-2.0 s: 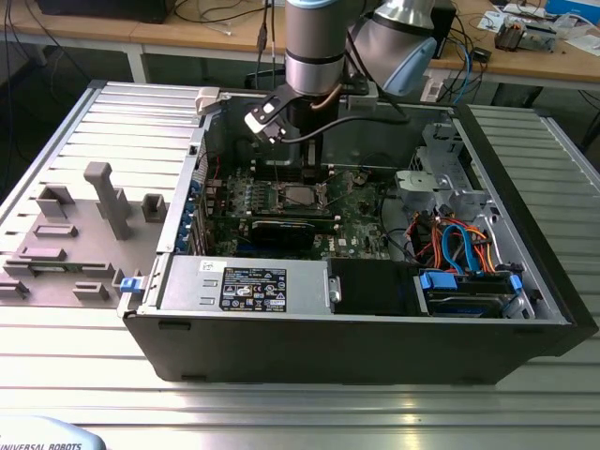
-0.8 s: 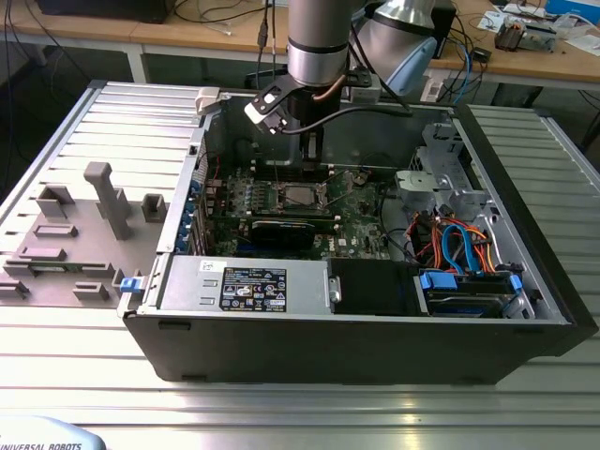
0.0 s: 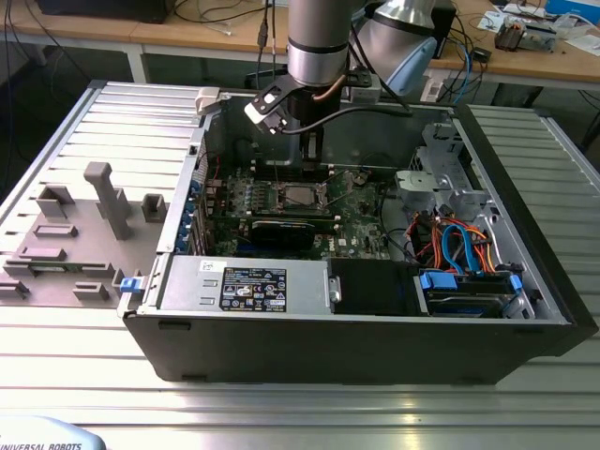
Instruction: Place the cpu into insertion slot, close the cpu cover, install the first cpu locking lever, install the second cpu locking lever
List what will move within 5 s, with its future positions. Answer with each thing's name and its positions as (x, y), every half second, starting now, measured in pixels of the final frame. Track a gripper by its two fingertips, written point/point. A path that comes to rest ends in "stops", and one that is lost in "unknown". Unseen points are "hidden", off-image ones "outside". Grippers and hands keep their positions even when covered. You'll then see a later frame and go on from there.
gripper: (308, 178)/(308, 178) (308, 177)/(308, 177) (308, 174)/(308, 174) (309, 171)/(309, 171) (309, 171)/(309, 171) (310, 171)/(310, 171) (312, 172)/(312, 171) (312, 172)/(312, 171) (312, 170)/(312, 170) stops

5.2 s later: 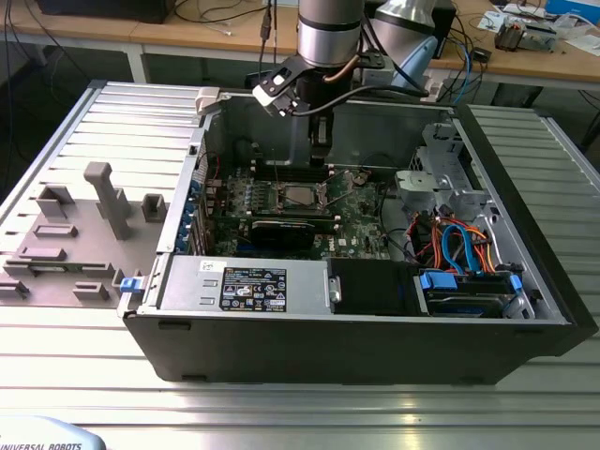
gripper: (315, 167)/(315, 166) (321, 167)/(321, 167) (322, 167)/(322, 167) (323, 167)/(323, 167) (324, 167)/(323, 167) (325, 167)/(325, 167) (328, 167)/(328, 167) (332, 167)/(332, 167) (335, 168)/(335, 167) stops

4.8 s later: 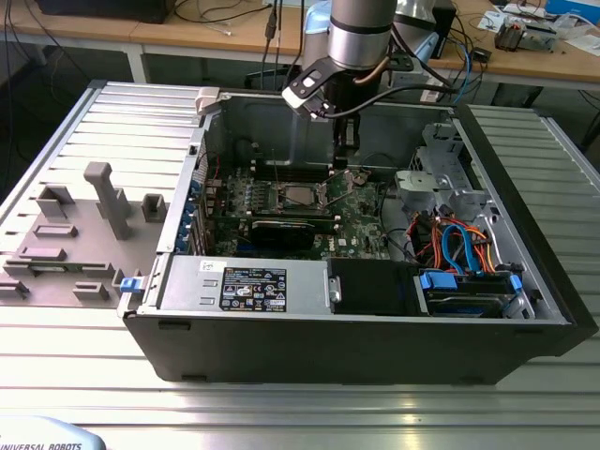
gripper: (339, 168)/(339, 168) (339, 168)/(339, 168) (339, 168)/(339, 168) (340, 168)/(340, 168) (349, 171)/(349, 171) (349, 171)/(349, 171) (353, 172)/(353, 172) (360, 175)/(360, 175) (364, 180)/(364, 180) (354, 183)/(354, 182) (353, 182)/(353, 182)

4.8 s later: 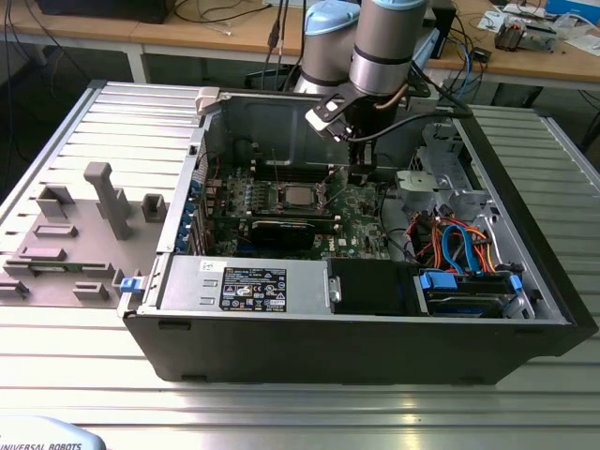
gripper: (353, 182)/(353, 182) (352, 182)/(352, 182) (351, 182)/(351, 182) (350, 182)/(350, 182) (349, 182)/(349, 182) (347, 182)/(347, 182) (345, 182)/(345, 182) stops

